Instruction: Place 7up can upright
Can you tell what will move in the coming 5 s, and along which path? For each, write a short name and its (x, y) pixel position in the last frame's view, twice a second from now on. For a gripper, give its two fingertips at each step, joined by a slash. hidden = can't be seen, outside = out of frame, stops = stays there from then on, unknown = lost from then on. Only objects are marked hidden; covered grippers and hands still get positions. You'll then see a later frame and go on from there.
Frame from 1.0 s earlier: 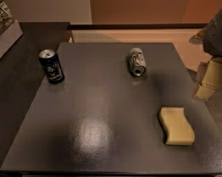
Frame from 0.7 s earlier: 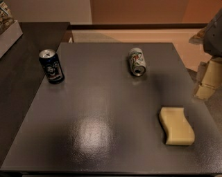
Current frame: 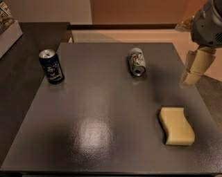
silver 7up can: (137, 62) (137, 62) (137, 62) (137, 62) (137, 62) (137, 62) (137, 62) (137, 62) (137, 62) (135, 59) (134, 53)
robot gripper with tan fingers: (175, 29)/(184, 86) (156, 23)/(172, 76) (140, 21)/(166, 69) (131, 28)/(166, 67) (123, 35)/(165, 63) (117, 47)/(164, 61) (116, 57)/(164, 63) (118, 65)/(160, 66) (125, 70)/(149, 70) (124, 65)/(144, 68) (122, 55)/(142, 62)

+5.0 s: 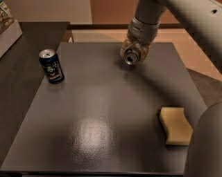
silver 7up can: (134, 53) (133, 50) (131, 50) (130, 52) (129, 54) (127, 55) (126, 54) (126, 52) (125, 54) (124, 58) (123, 61)
robot gripper with tan fingers: (122, 55)/(142, 62) (120, 48)/(137, 61) (119, 45)/(132, 60) (117, 45)/(126, 60) (116, 45)/(123, 58) (116, 45)/(120, 54) (120, 40)/(119, 49) (121, 39)/(120, 48) (121, 41)/(120, 51) (120, 46)/(119, 56) (120, 50)/(119, 60)

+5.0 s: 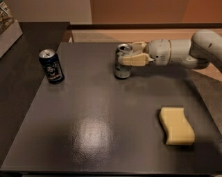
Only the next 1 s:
robot gripper with tan fingers: (120, 50)/(119, 60) (122, 49)/(121, 65) (126, 42)/(126, 73)

